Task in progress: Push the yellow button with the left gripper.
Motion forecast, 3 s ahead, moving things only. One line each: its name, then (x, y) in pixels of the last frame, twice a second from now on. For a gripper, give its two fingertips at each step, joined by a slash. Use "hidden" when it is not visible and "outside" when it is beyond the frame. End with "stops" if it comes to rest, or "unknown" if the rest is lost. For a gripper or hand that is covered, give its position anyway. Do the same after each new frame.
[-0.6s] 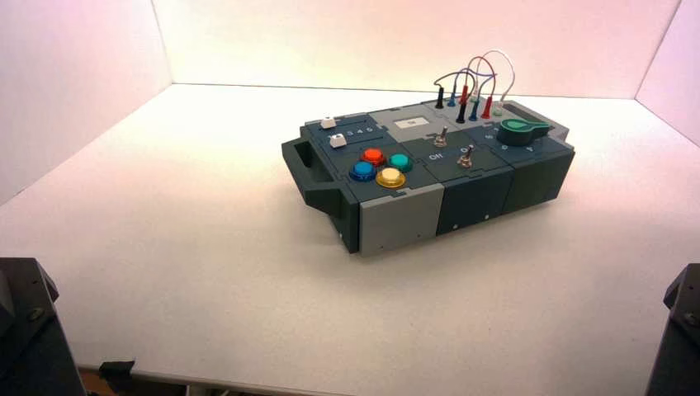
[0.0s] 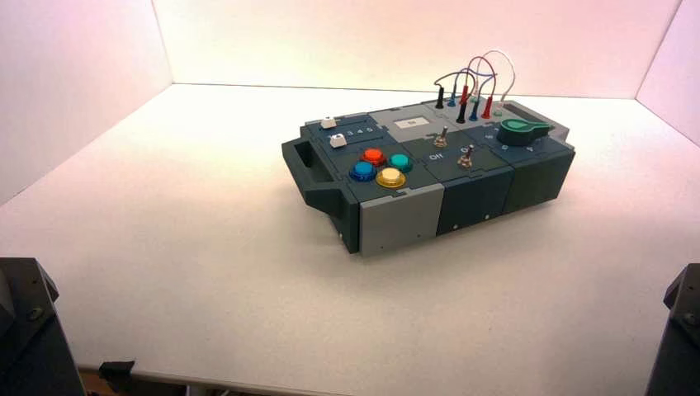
robot's left gripper: outside (300, 10)/(305, 9) (380, 86)/(381, 86) (386, 131)/(386, 131) (381, 162)/(381, 162) (386, 168)/(387, 168) (390, 168)/(390, 168)

